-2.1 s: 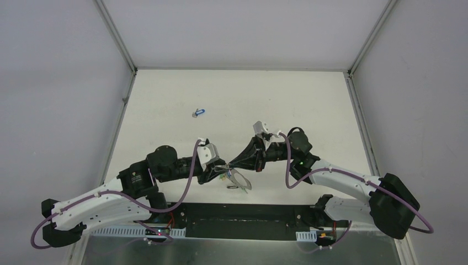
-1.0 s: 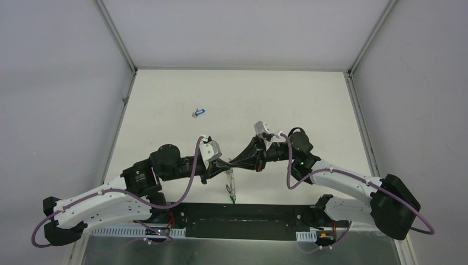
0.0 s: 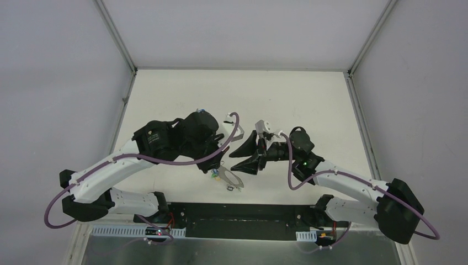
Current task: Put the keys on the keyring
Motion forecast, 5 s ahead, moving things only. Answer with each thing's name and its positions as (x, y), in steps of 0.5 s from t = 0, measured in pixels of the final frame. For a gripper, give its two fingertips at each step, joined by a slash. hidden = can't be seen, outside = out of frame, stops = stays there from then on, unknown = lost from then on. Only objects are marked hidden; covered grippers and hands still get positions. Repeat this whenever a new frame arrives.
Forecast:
large metal keyring with tagged keys: (230, 178) (224, 180) (222, 182) (224, 182) (219, 182) (222, 180) (226, 177) (232, 171) (232, 172) (235, 171) (237, 171)
robot's left gripper: (219, 166)/(219, 166) (213, 169)/(213, 169) (214, 168)/(214, 168) (213, 170)/(213, 170) (213, 170)/(213, 170) (212, 169)/(214, 172) (216, 157)/(225, 173) (221, 149)/(229, 158) (228, 153)/(230, 157) (231, 157)/(231, 157) (234, 158)/(234, 158)
robot's right gripper: (230, 167)/(229, 157) (221, 166)/(220, 160) (216, 167)/(215, 166) (217, 168)/(216, 164) (216, 167)/(216, 165) (216, 166)/(216, 166) (225, 158)/(225, 158) (236, 150)/(236, 150) stops

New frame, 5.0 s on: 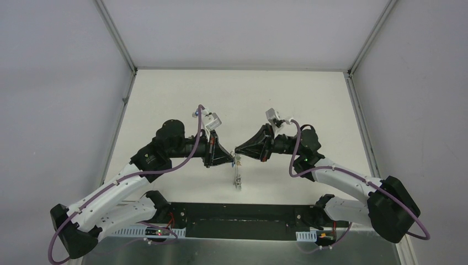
large metal keyring with tagged keys: (238, 171) (240, 168) (240, 167) (239, 171) (237, 170) (235, 168) (231, 166) (228, 161) stops
robot's left gripper: (234, 158)/(234, 158) (236, 157)/(238, 160) (226, 147)/(230, 153) (232, 148)/(234, 151) (236, 149)/(236, 149) (231, 147)/(231, 147) (227, 145)/(227, 145) stops
robot's right gripper: (235, 150)/(235, 150) (235, 147)/(235, 147) (237, 147)/(237, 147) (237, 147)/(237, 147) (237, 147)/(237, 147) (237, 154)/(238, 142) (226, 165)/(231, 146) (223, 156)/(236, 140) (220, 158)/(231, 140) (219, 151)/(232, 134) (230, 151)/(231, 149)

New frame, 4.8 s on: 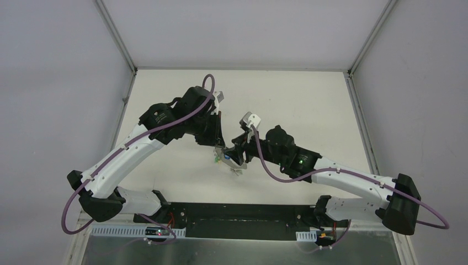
large metal keyring with tagged keys: (230, 158) (228, 161) (228, 162) (244, 146) (244, 153) (243, 164) (240, 169) (238, 173) stops
robot's left gripper: (224, 145)/(224, 145) (223, 146)/(223, 146) (223, 151)/(223, 151) (234, 140)/(234, 140) (236, 152)/(236, 152) (229, 188)/(229, 188) (229, 167)/(241, 170) (216, 162)/(227, 162) (214, 179)/(220, 177) (221, 174)/(224, 173) (220, 172)/(224, 172)
robot's right gripper: (224, 150)/(231, 141) (229, 158)/(238, 144) (233, 162)/(244, 144) (244, 152)/(259, 143) (258, 149)/(275, 148) (257, 153)/(273, 157) (253, 158)/(268, 162) (243, 162)/(257, 164) (239, 164)/(250, 166) stops

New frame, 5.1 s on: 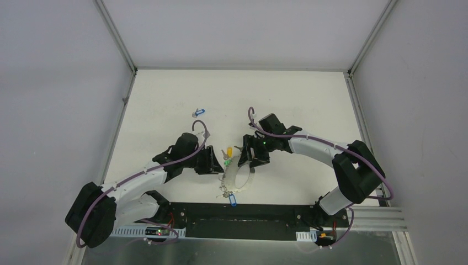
robot's left gripper: (219, 171)/(223, 171) (213, 178)/(217, 176) (218, 198)/(221, 198) (217, 191)/(220, 191) (218, 181)/(219, 181) (221, 188)/(221, 188) (222, 183)/(223, 183) (216, 178)/(219, 178) (211, 183)/(220, 181) (219, 186)/(226, 186) (224, 186)/(228, 188)
robot's right gripper: (238, 165)/(249, 166) (235, 169)/(243, 169) (234, 172)/(240, 172) (236, 171)/(241, 170) (236, 170)/(241, 169) (236, 170)/(241, 169) (236, 172)/(240, 170) (234, 174)/(239, 173) (233, 178)/(239, 174) (232, 176)/(238, 172) (236, 170)/(242, 167)

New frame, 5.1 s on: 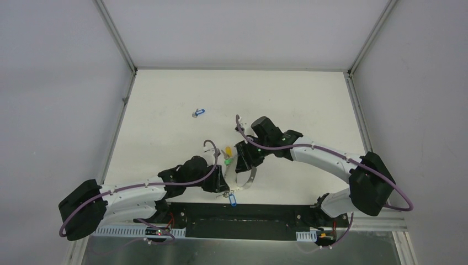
large metal keyring with tagged keys: (240, 173) (240, 173) (237, 173) (230, 173) (228, 174) (229, 174) (234, 170) (235, 173) (236, 176) stops
robot's left gripper: (224, 187)/(228, 188) (224, 188)/(226, 189) (224, 186)/(224, 186) (226, 161)/(226, 161) (225, 159)/(225, 159) (230, 160)/(230, 160) (233, 159)/(233, 159) (230, 155)/(232, 162) (232, 160)/(233, 167) (236, 163)/(236, 163) (232, 163)/(232, 163)
robot's right gripper: (236, 171)/(242, 167) (236, 170)/(242, 167) (236, 169)/(242, 166) (236, 159)/(243, 152) (240, 159)/(242, 149) (236, 159)/(236, 153) (232, 161)/(232, 161) (235, 164)/(235, 164) (236, 164)/(236, 164) (236, 164)/(236, 164) (237, 171)/(236, 154)

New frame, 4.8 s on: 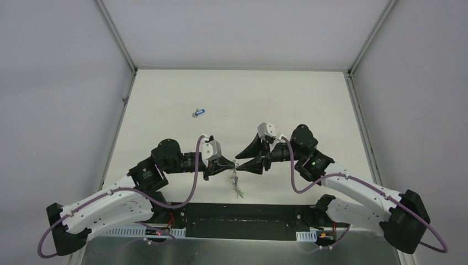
large metal keyring with tagged keys: (235, 179) (229, 176) (217, 174) (202, 176) (199, 180) (197, 181) (191, 177) stops
single key with blue tag: (198, 113) (198, 113) (198, 113) (198, 113) (198, 113) (199, 114) (204, 122) (207, 125) stops
robot's left gripper: (235, 164)/(235, 164) (228, 161)/(228, 161) (209, 160)/(209, 160) (193, 161)/(193, 161) (190, 166)/(190, 166) (189, 169)/(189, 169) (180, 162)/(180, 162) stops
robot's right gripper: (236, 168)/(235, 159) (234, 164)/(236, 145) (215, 116)/(227, 111) (197, 107)/(204, 106) (182, 103)/(187, 102) (187, 104)/(190, 104) (205, 118)/(207, 119) (220, 138)/(226, 140) (207, 123)/(214, 124) (204, 118)/(208, 119) (205, 122)/(205, 122)

